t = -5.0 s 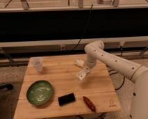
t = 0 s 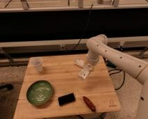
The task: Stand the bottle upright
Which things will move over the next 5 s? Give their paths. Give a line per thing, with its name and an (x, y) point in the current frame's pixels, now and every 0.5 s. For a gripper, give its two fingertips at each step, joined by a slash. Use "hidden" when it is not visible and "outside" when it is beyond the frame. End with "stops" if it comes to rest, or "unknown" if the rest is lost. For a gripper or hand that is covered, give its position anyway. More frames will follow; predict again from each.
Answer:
clear plastic bottle with white cap: (86, 70) (86, 71) (85, 71) (84, 71) (83, 72) (83, 72) (83, 72) (83, 72) (83, 72) (83, 72) (84, 74)
robot's right gripper: (93, 72)/(85, 67) (94, 72)/(84, 66) (94, 71)/(84, 66) (94, 70)/(81, 64) (96, 72)/(81, 66) (93, 71)/(79, 67) (91, 71)/(77, 67) (91, 72)/(78, 67) (93, 75)/(82, 68) (93, 77)/(83, 69) (89, 77)/(83, 71)

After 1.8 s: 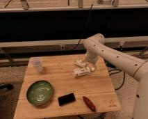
clear plastic bottle with white cap: (83, 72) (83, 72) (83, 72) (83, 72) (83, 72) (83, 72) (84, 73) (84, 73) (84, 72) (86, 66) (88, 61)
robot's right gripper: (96, 71)/(82, 65) (94, 72)/(80, 67) (92, 71)/(78, 67) (90, 72)/(77, 67) (91, 74)/(80, 68) (93, 76)/(83, 68) (91, 77)/(83, 70) (86, 75)/(84, 73) (86, 71)/(85, 71) (86, 65)/(85, 65) (88, 59)/(87, 59)

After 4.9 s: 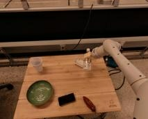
clear plastic bottle with white cap: (87, 61) (89, 60) (91, 59) (93, 58) (93, 58) (93, 58) (93, 58) (93, 58) (94, 59) (95, 57) (95, 56)
robot's right gripper: (87, 60)/(86, 60) (90, 56)/(89, 56) (92, 55)/(92, 55) (93, 57)/(93, 57) (93, 57)/(93, 57) (93, 57)/(93, 57) (93, 57)/(93, 57) (93, 58)/(93, 58) (94, 58)/(93, 58) (94, 54)/(94, 55) (95, 55)/(94, 55)

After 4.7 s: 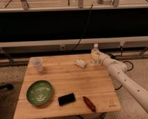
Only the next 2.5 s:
clear plastic bottle with white cap: (95, 56) (95, 56) (95, 57) (94, 57) (94, 58) (93, 59)
robot's right gripper: (95, 55)/(94, 55) (95, 56)/(94, 56) (95, 56)/(95, 56) (97, 56)/(92, 56) (101, 56)/(90, 57) (102, 56)/(89, 57)

